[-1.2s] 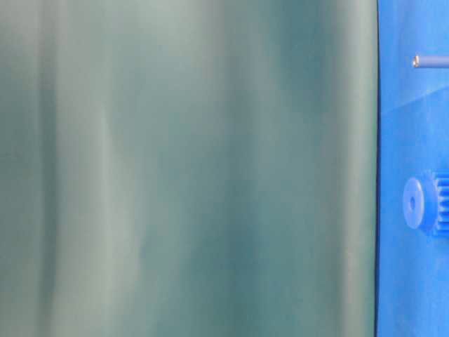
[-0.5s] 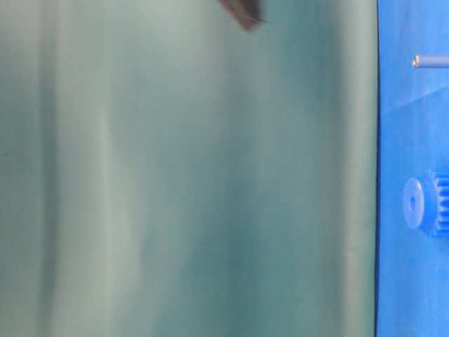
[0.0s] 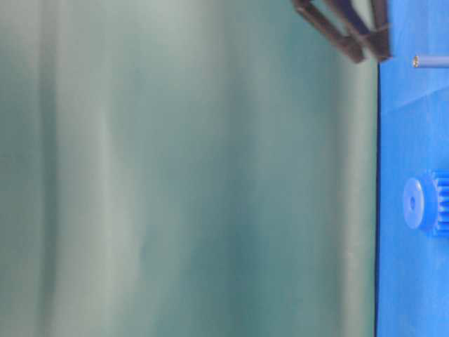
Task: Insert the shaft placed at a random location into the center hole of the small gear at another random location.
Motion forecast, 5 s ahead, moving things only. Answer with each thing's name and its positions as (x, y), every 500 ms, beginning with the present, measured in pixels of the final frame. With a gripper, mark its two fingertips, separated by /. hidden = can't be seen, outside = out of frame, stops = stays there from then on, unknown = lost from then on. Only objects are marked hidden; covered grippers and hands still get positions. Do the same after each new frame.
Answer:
light blue shaft: (434, 62) (432, 62) (431, 62) (429, 62) (398, 105) (366, 148) (369, 172) (379, 190) (388, 205) (381, 204) (366, 208)
black robot gripper: (384, 59)/(359, 60) (392, 63)/(374, 62) (399, 67)/(389, 63) (406, 71)/(405, 65) (375, 113)/(374, 106) (344, 156)/(343, 149) (347, 180)/(346, 173) (358, 200)/(357, 192) (367, 216)/(366, 208) (361, 215)/(360, 207) (345, 218)/(344, 209)

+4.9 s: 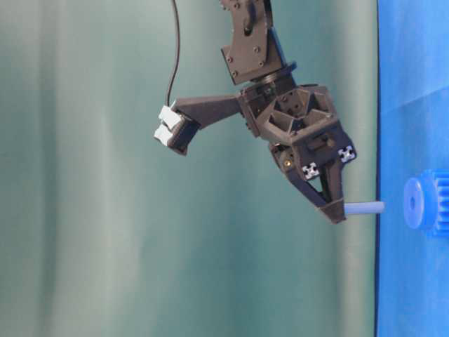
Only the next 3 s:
light blue shaft: (361, 208) (389, 206) (382, 204) (382, 207) (403, 204) (425, 203) (431, 202)
black robot gripper: (340, 218)/(339, 209) (367, 218)/(366, 210) (360, 215)/(359, 206) (360, 217)/(359, 209) (382, 215)/(381, 207) (404, 212)/(403, 204) (410, 211)/(409, 203)

